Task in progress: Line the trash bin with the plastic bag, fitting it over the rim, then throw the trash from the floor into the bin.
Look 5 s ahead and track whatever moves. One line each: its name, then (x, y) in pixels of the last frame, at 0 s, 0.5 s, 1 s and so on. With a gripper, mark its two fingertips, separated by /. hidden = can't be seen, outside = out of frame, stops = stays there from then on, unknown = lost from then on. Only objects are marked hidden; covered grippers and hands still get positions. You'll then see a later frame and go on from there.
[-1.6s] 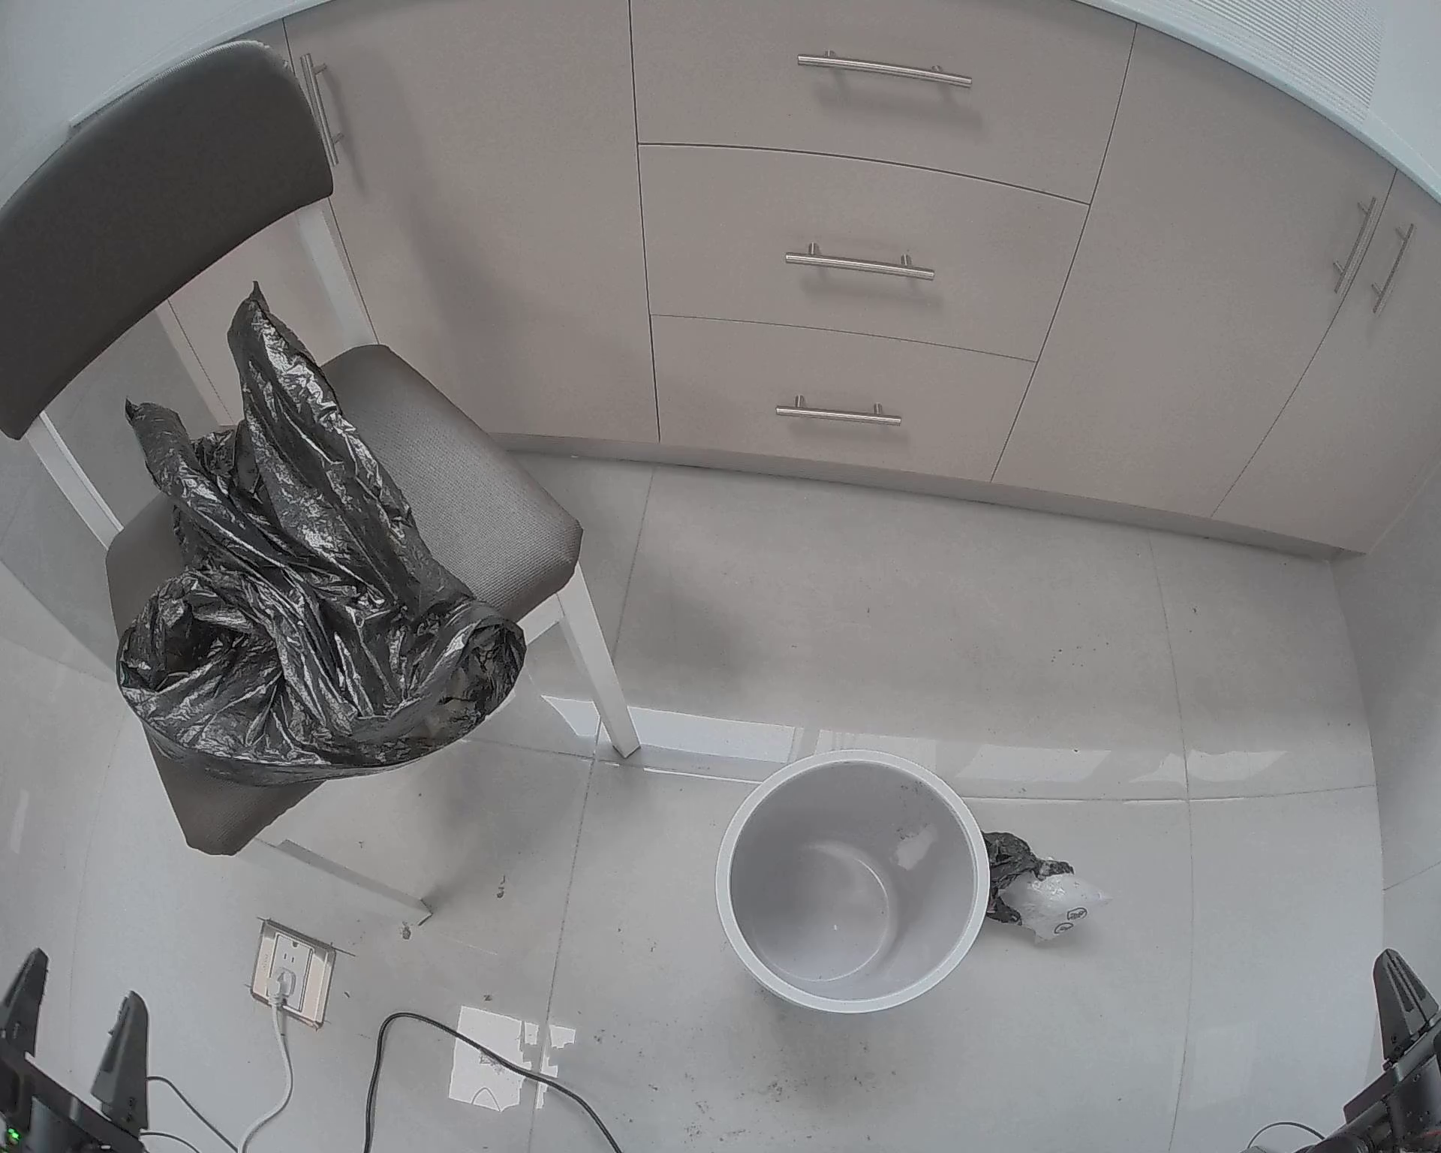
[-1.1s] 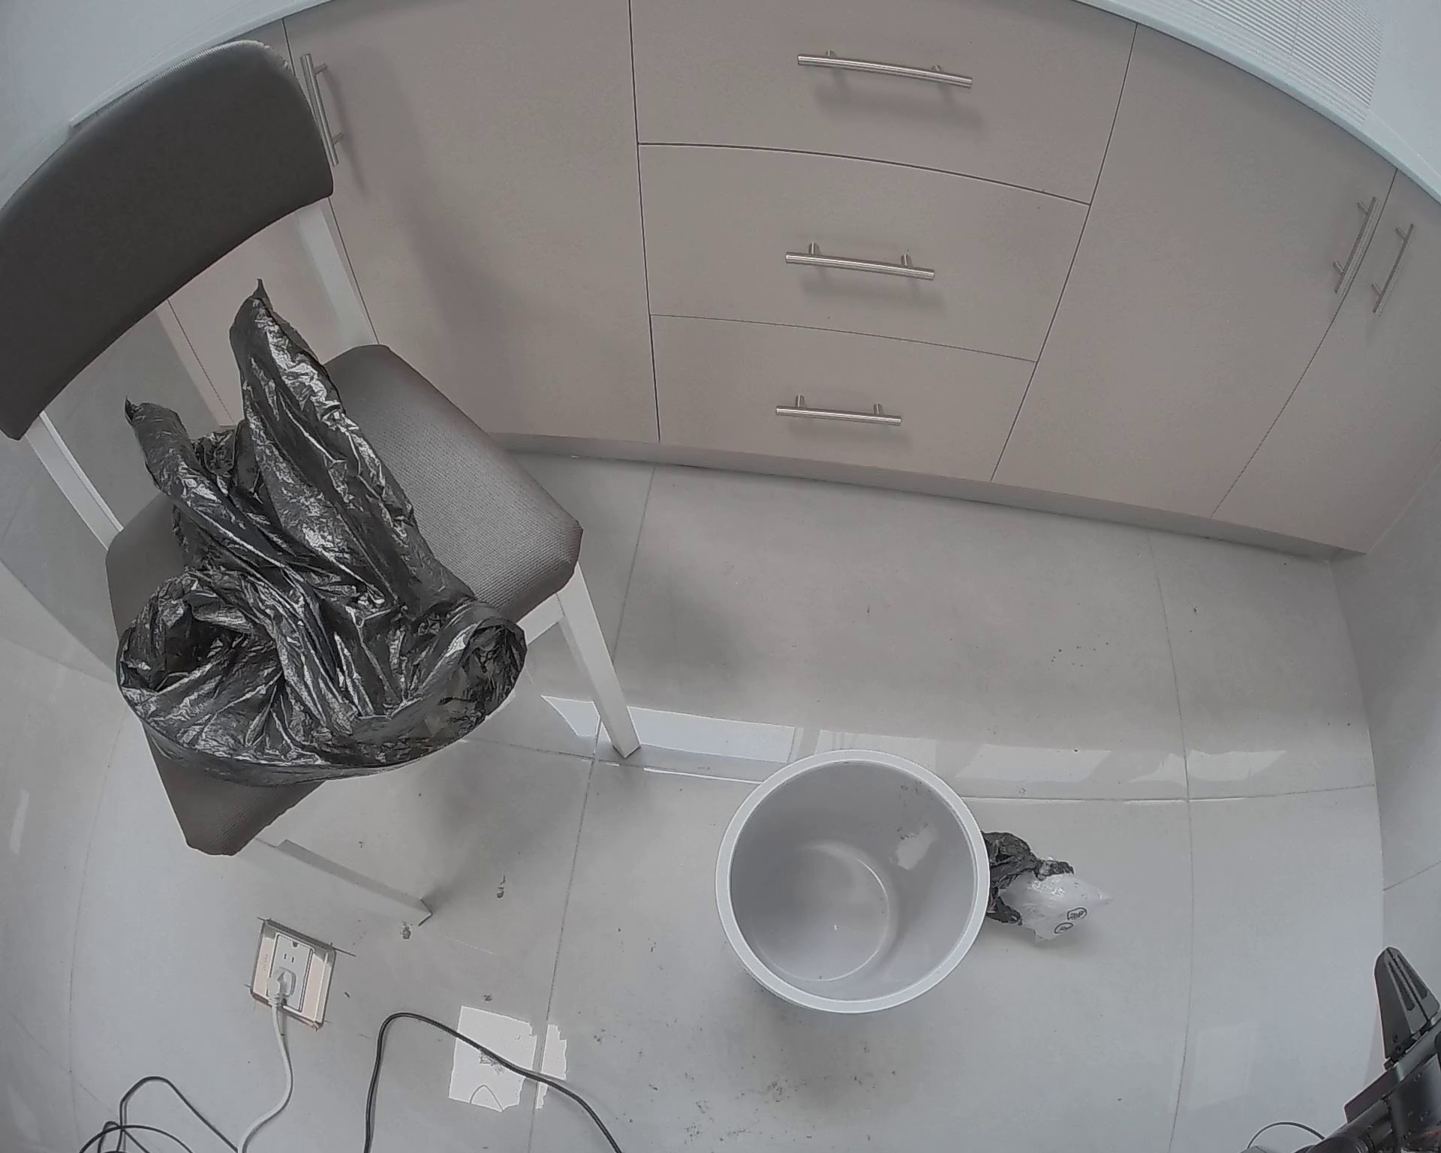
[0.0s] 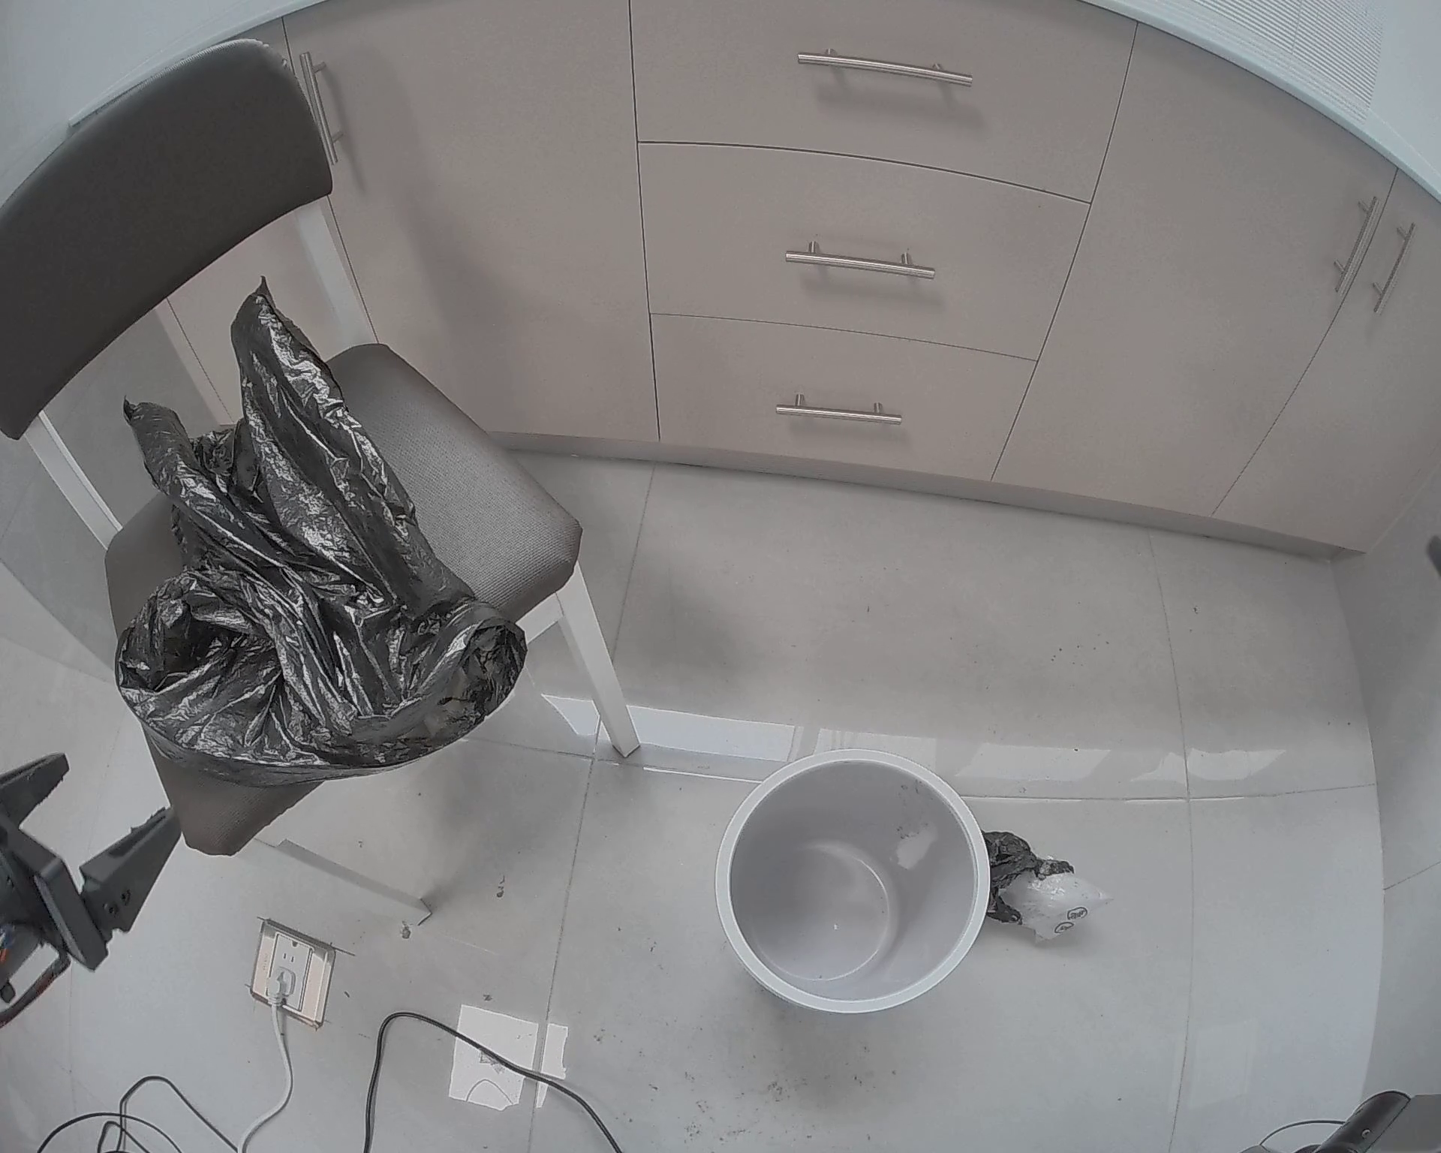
black plastic bag: (311, 590) (311, 590) (311, 590) (311, 590) (311, 590) (311, 590) (317, 583) (342, 565) (387, 563) (503, 568) (618, 572)
robot's left gripper: (65, 761)/(171, 811) (150, 705)/(264, 778) (281, 748)/(384, 901) (359, 650)/(455, 798) (416, 640)/(499, 773) (404, 641)/(484, 764) (423, 654)/(428, 660) (444, 583)/(450, 587) (448, 441)/(454, 437) (535, 264)/(541, 256) (728, 317)/(737, 309)
robot's right gripper: (1432, 535)/(1433, 536) (1249, 631)/(1252, 632) (1221, 661)/(1223, 662) (1210, 671)/(1212, 672) (1201, 679)/(1203, 680) (1197, 684)/(1199, 685) (1200, 674)/(1202, 675) (1194, 684)/(1197, 685) (1169, 712)/(1172, 712) (1024, 829)/(1028, 827) (909, 824)/(994, 765)

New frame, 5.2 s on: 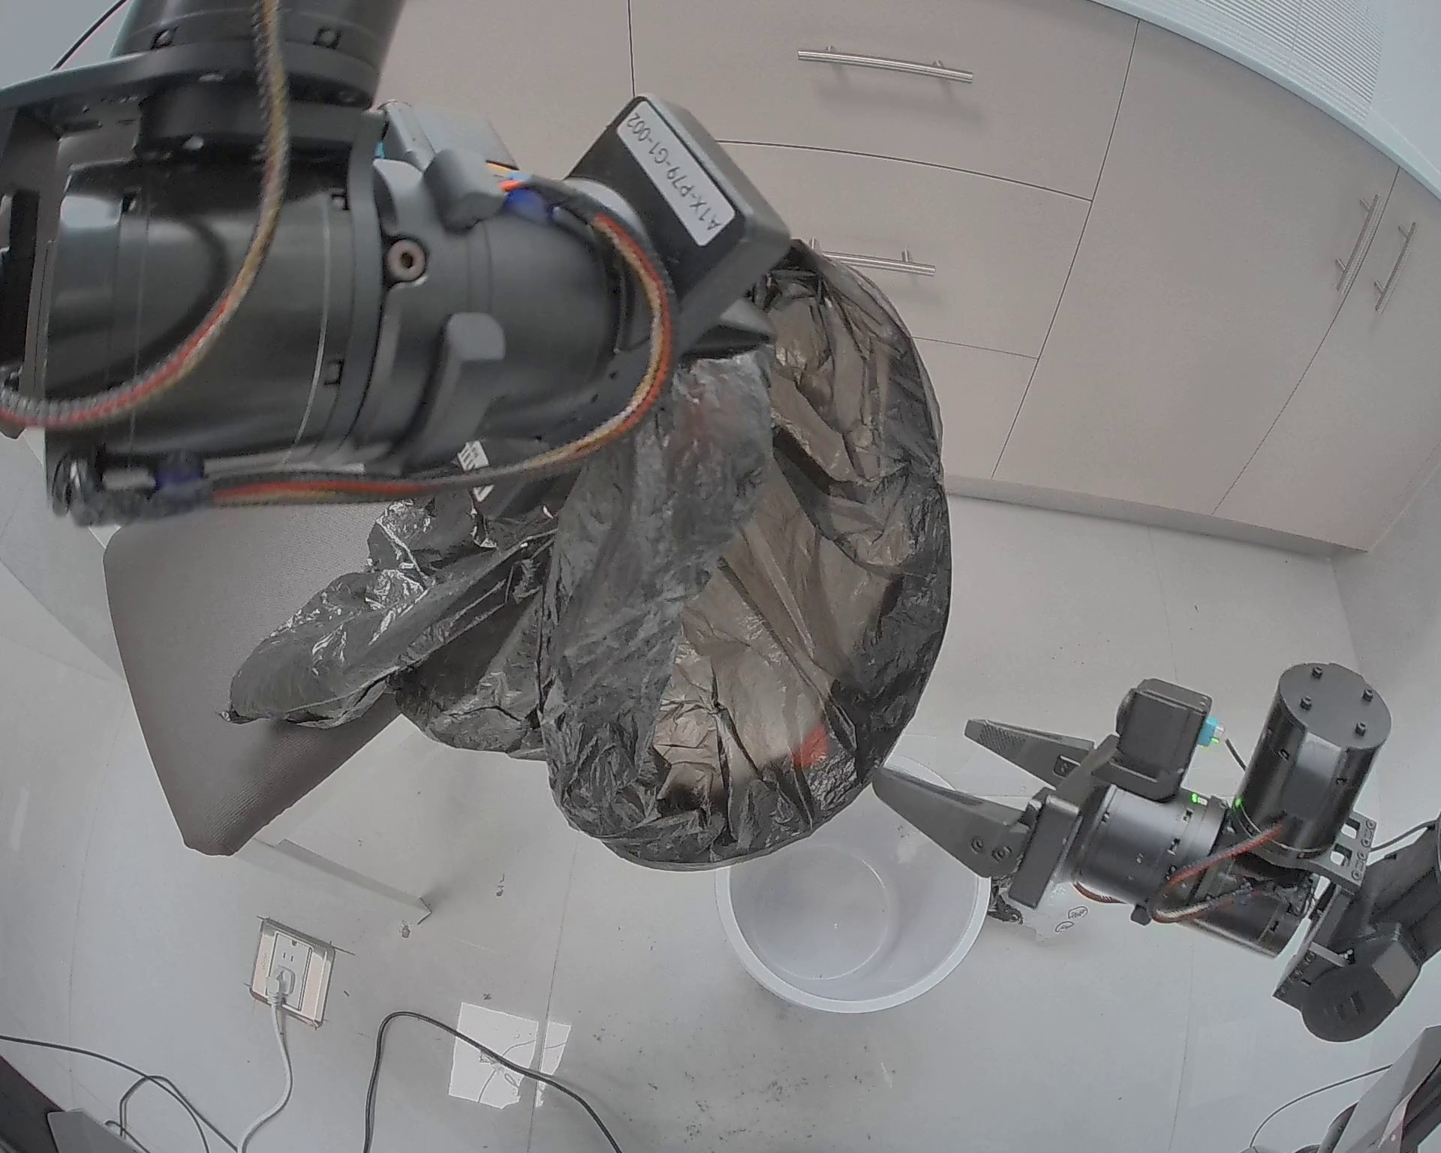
black plastic bag: (664, 574) (680, 583) (715, 601) (820, 650) (921, 667) (1022, 684) (1095, 717) (1048, 803) (973, 853) (889, 890) (896, 914)
robot's left gripper: (756, 338)/(765, 330) (764, 361)/(773, 353) (800, 393)/(808, 384) (852, 482)/(859, 474) (923, 584)/(931, 578) (983, 651)/(991, 645) (983, 676)/(991, 671) (933, 755)/(942, 751) (838, 853)/(846, 849) (773, 885)/(780, 882) (813, 898)/(820, 895)
robot's right gripper: (882, 769)/(971, 721) (794, 654)/(883, 635) (923, 639)/(926, 639) (1031, 684)/(1034, 685) (1120, 608)/(1122, 609) (1180, 635)/(1181, 635) (1218, 627)/(1219, 627) (1162, 767)/(1163, 766) (1068, 824)/(1069, 822) (954, 876)/(956, 873) (948, 928)/(951, 926)

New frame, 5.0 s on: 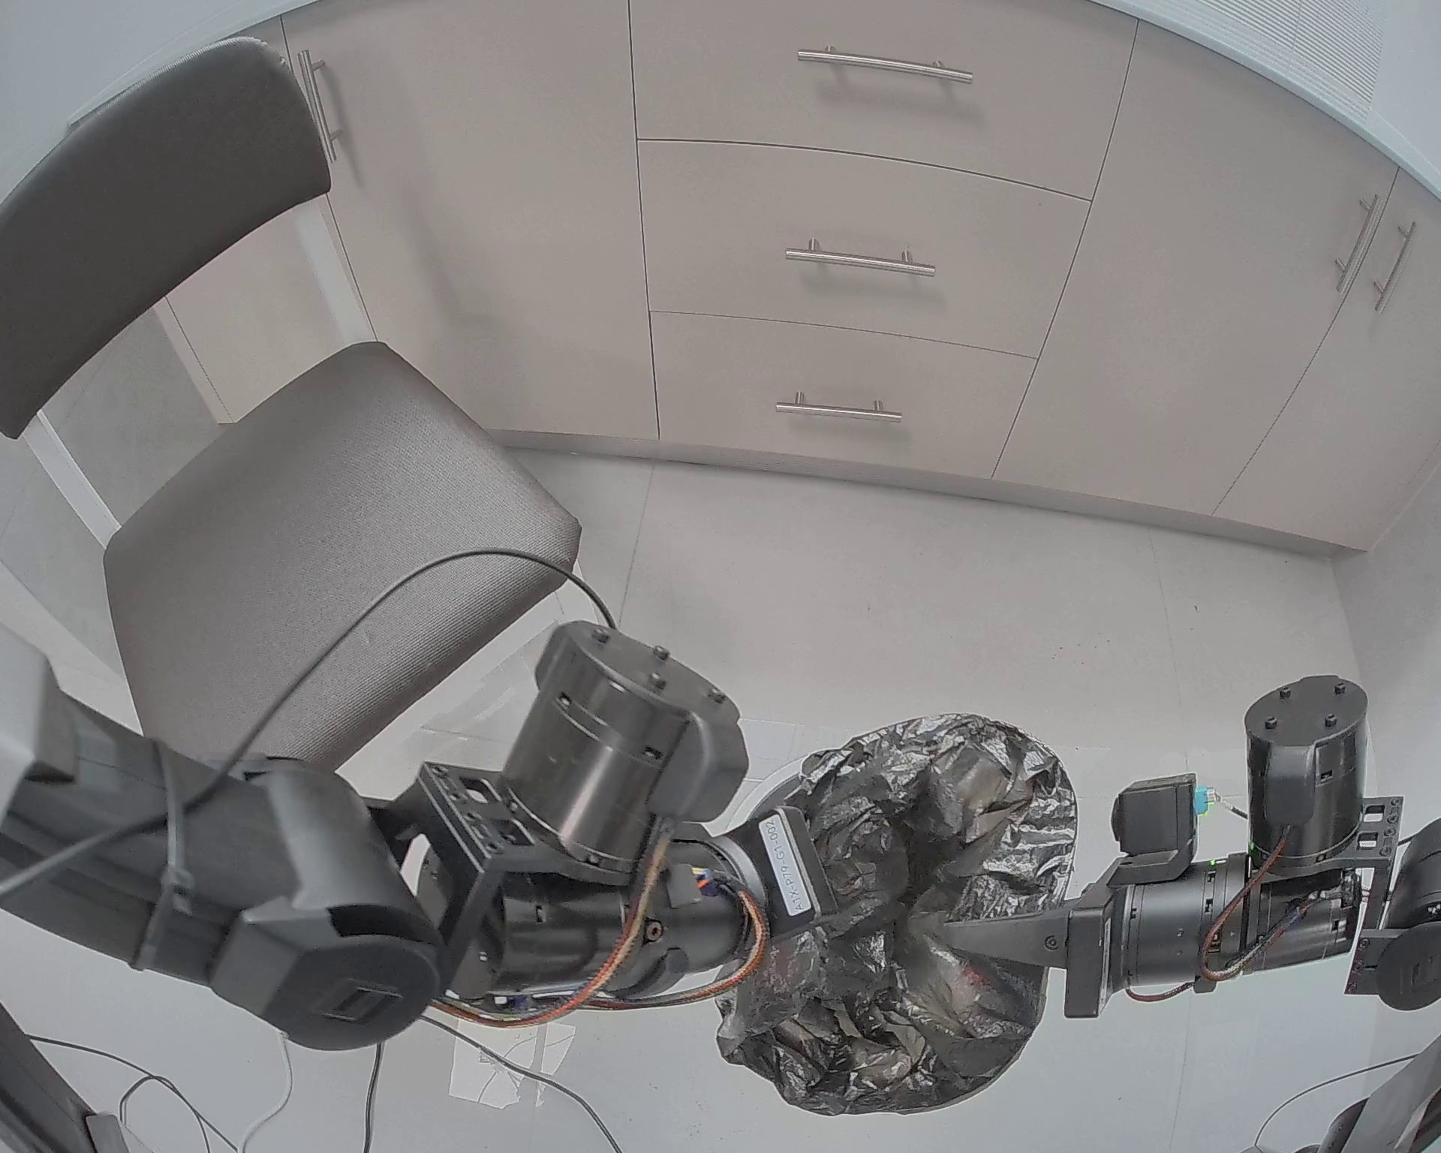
black plastic bag: (896, 914) (885, 905) (874, 899) (870, 904) (869, 912) (864, 908) (865, 895) (867, 890) (863, 895) (855, 904) (848, 913)
robot's left gripper: (813, 898)/(820, 895) (816, 918)/(822, 916) (766, 892)/(771, 889) (774, 873)/(779, 871) (751, 849)/(755, 848) (752, 839)/(757, 837) (740, 805)/(745, 803) (737, 806)/(742, 804) (723, 813)/(727, 811) (708, 844)/(712, 843) (704, 827)/(709, 826)
robot's right gripper: (948, 928)/(951, 926) (963, 858)/(965, 857) (935, 865)/(937, 865) (967, 881)/(969, 881) (979, 873)/(982, 872) (987, 879)/(990, 879) (991, 854)/(993, 854) (1001, 832)/(1004, 832) (983, 869)/(986, 868) (964, 913)/(967, 912) (984, 860)/(987, 860)

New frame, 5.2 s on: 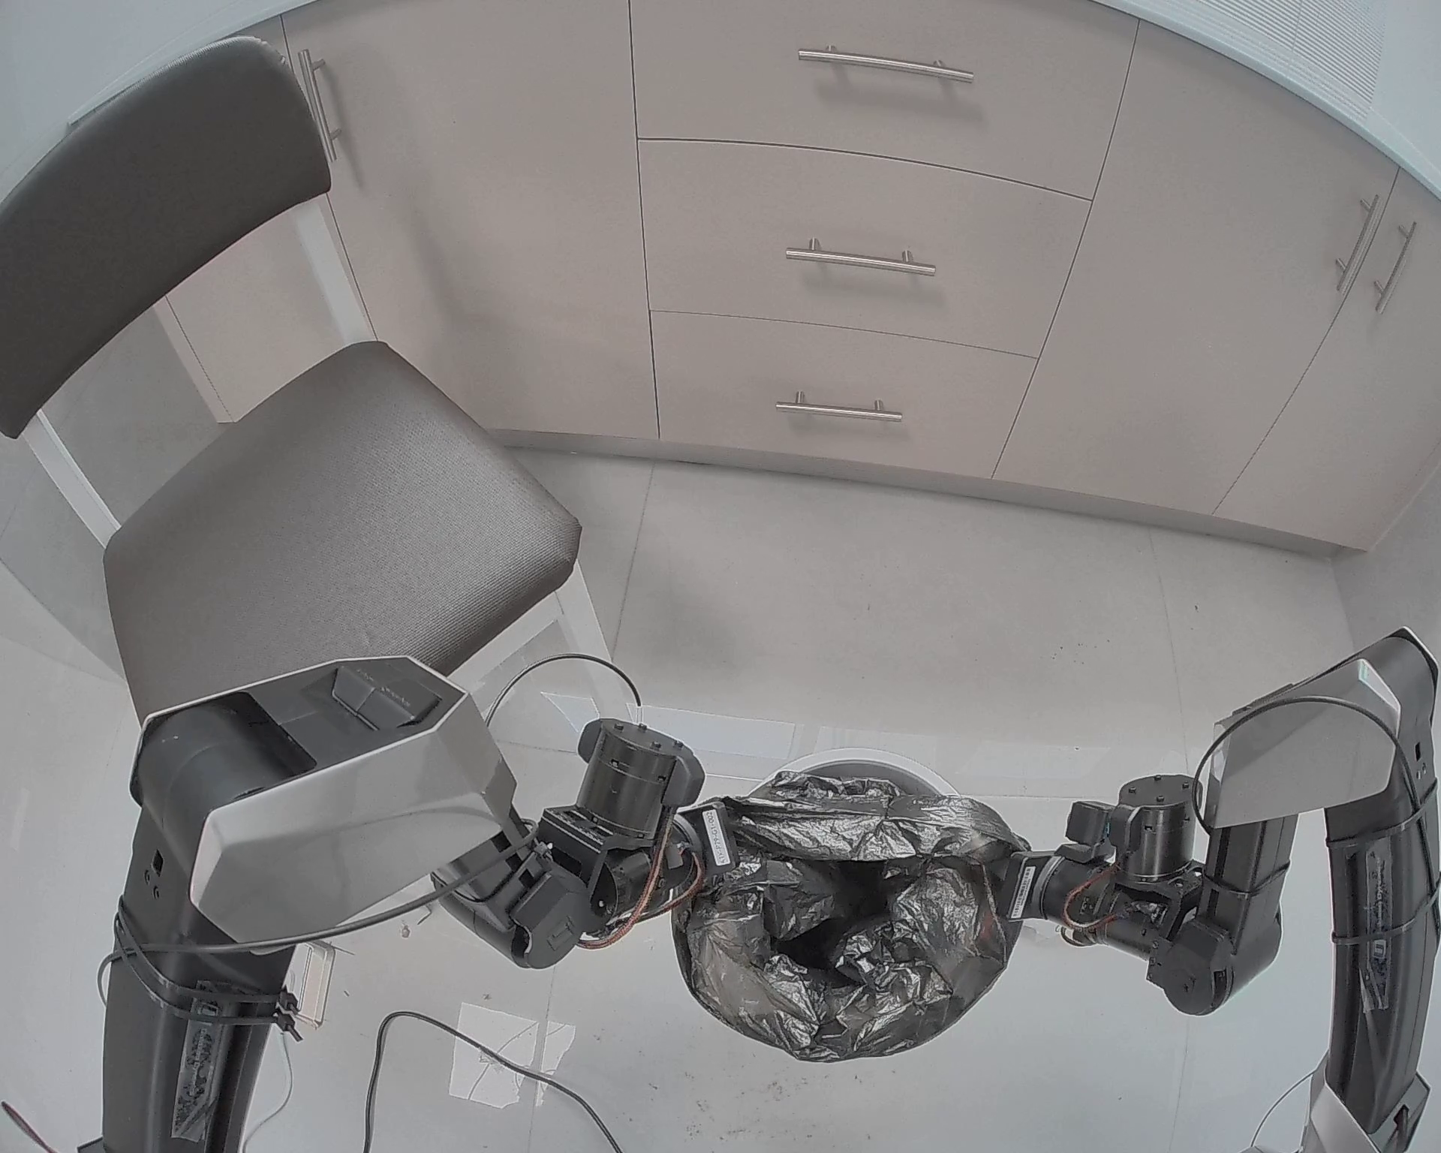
robot's left gripper: (704, 831)/(708, 830) (707, 826)/(711, 825) (710, 817)/(714, 816) (711, 805)/(723, 801) (667, 815)/(771, 785) (666, 818)/(771, 789) (657, 817)/(759, 790) (649, 813)/(749, 786) stops
robot's right gripper: (988, 856)/(991, 855) (951, 856)/(1027, 852) (921, 845)/(1009, 817) (866, 774)/(956, 731) (833, 793)/(922, 741) (827, 790)/(916, 740) (837, 754)/(926, 712) (839, 735)/(927, 697) (855, 730)/(942, 694) (872, 732)/(957, 698) (888, 736)/(978, 704)

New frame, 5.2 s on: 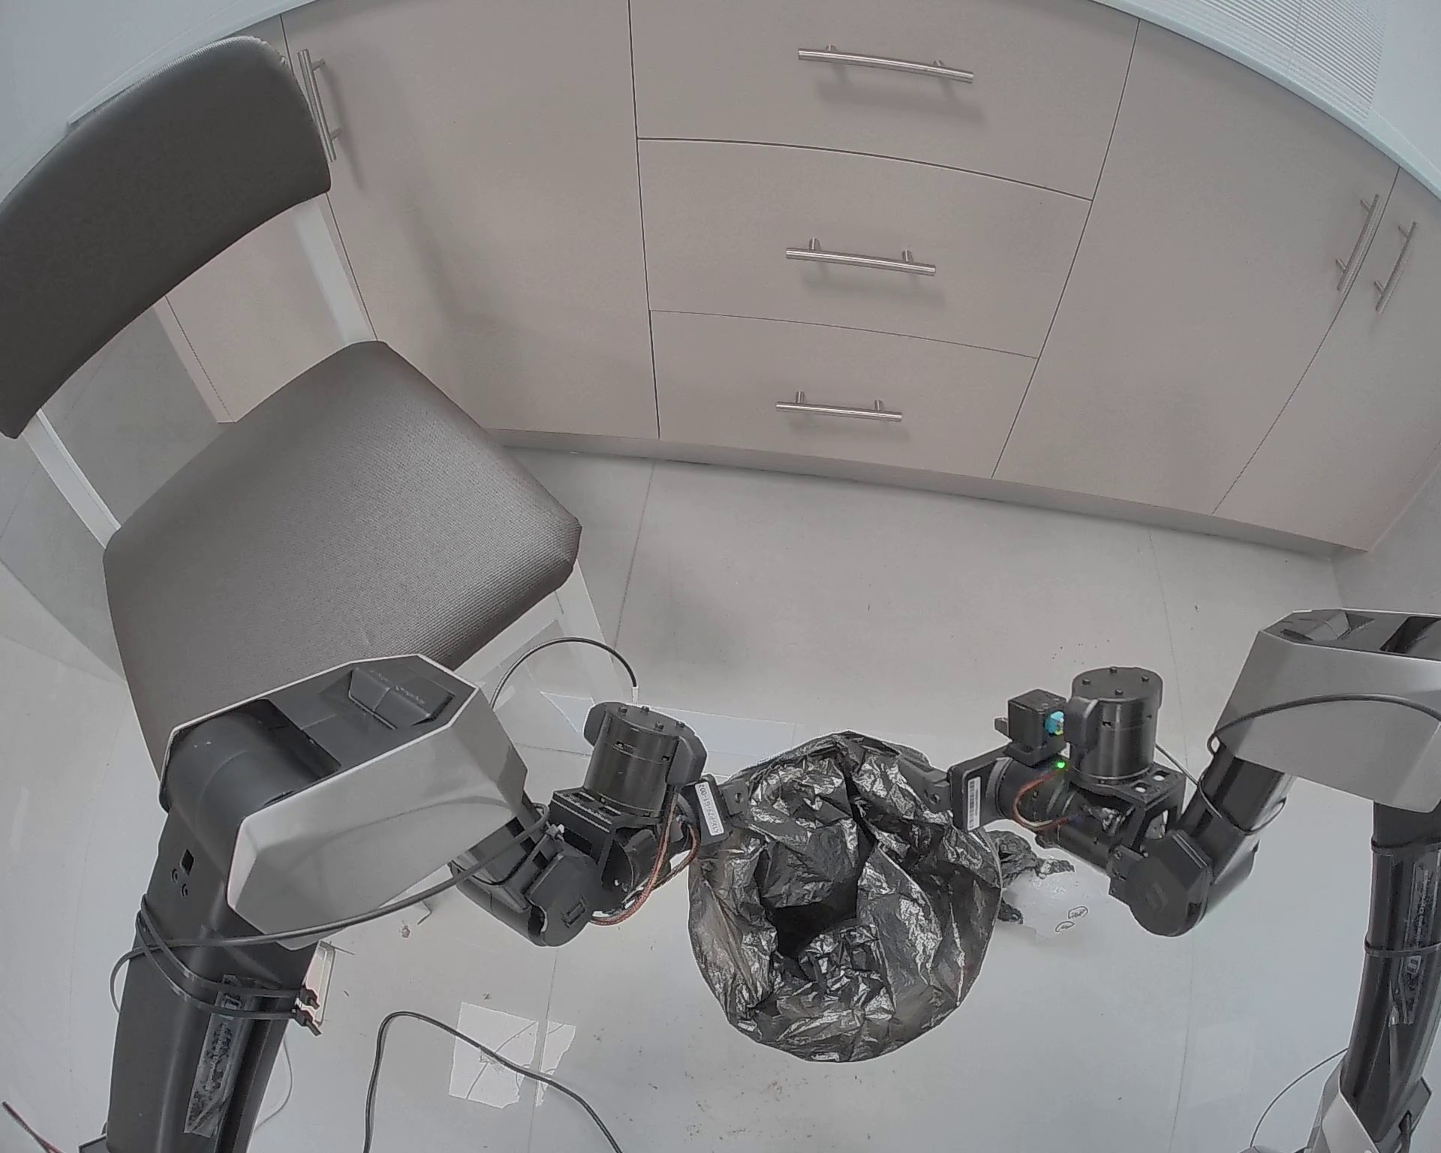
robot's left gripper: (641, 813)/(739, 785) (641, 814)/(739, 786) (641, 814)/(739, 786) (641, 814)/(739, 787) (641, 814)/(739, 787) (640, 815)/(739, 788) (638, 816)/(738, 788) (641, 863)/(762, 848) (633, 912)/(752, 915) (612, 916)/(729, 918) (574, 915)/(691, 917)
robot's right gripper: (905, 756)/(996, 721) (939, 820)/(1028, 786) (969, 821)/(1056, 793) (993, 809)/(1079, 785) (996, 810)/(1079, 790) (988, 811)/(1068, 801) (994, 811)/(1070, 811) stops

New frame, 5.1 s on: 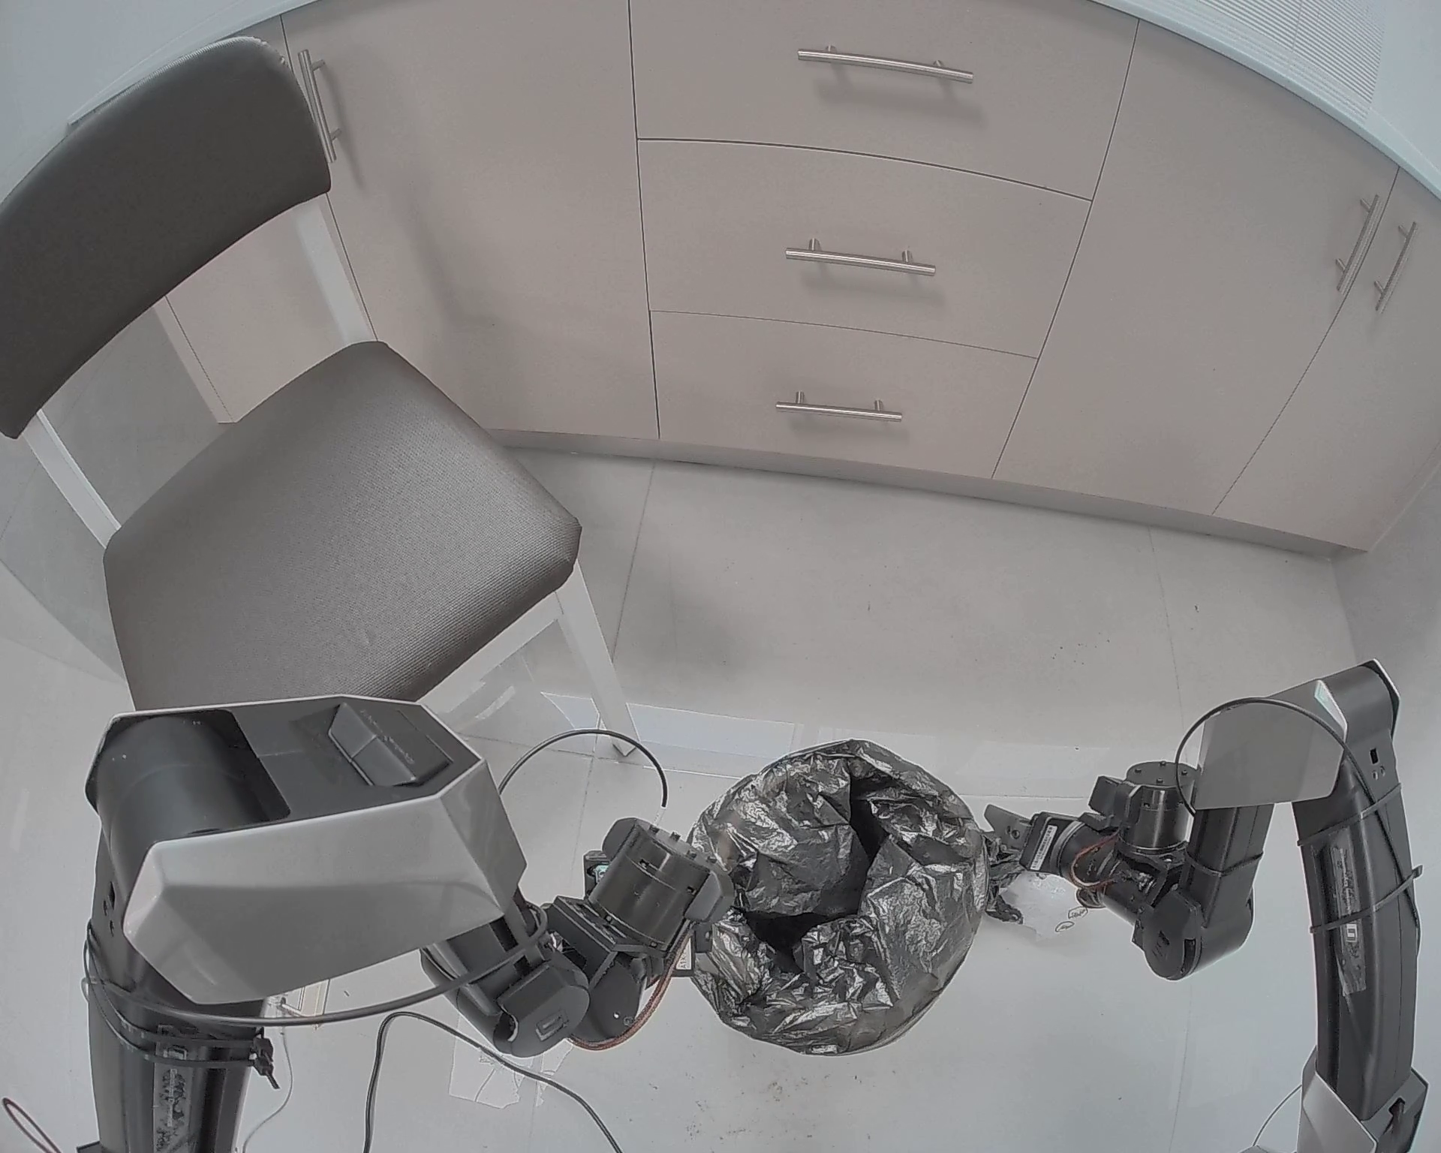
robot's left gripper: (574, 914)/(691, 915) (563, 908)/(677, 915) (582, 895)/(692, 901) (600, 908)/(711, 916) (547, 881)/(659, 872) (564, 872)/(658, 835) (551, 888)/(643, 858) stops
robot's right gripper: (992, 810)/(1063, 820) (990, 812)/(1060, 822) (988, 815)/(1059, 824) (987, 818)/(1058, 828) (993, 797)/(1065, 807) (901, 807)/(990, 793) (833, 934)/(930, 902) (840, 928)/(931, 905) (828, 907)/(918, 885) (830, 891)/(923, 868) (827, 830)/(927, 805)

